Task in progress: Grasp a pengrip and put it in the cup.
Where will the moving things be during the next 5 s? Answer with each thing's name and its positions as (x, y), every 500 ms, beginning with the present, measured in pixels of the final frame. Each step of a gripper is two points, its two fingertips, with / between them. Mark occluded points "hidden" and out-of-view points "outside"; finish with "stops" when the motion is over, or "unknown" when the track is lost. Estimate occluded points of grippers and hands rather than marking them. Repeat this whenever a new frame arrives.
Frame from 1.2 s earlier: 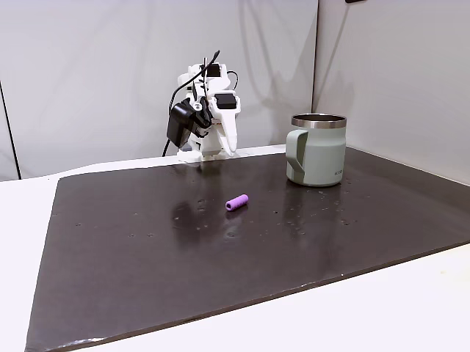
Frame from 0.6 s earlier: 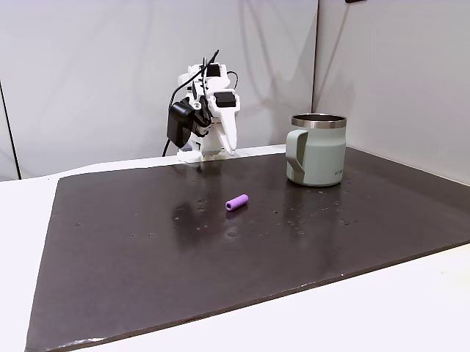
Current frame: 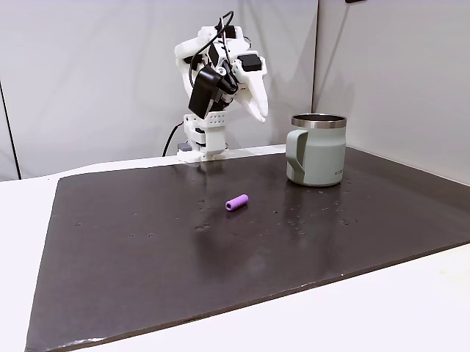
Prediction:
purple pen grip: (237, 202) (237, 202) (237, 202) (237, 202) (237, 202) (237, 202) (239, 204) (242, 173) (247, 120) (262, 78) (296, 87)
white robot gripper: (265, 117)/(263, 121) (269, 130)/(267, 131) (254, 160)/(250, 157) (245, 177)/(236, 165) (246, 187)/(229, 174) (246, 205)/(224, 192) (242, 214)/(227, 205) (245, 180)/(234, 175) (250, 124)/(238, 122) (265, 79)/(253, 80) (301, 87)/(289, 87)

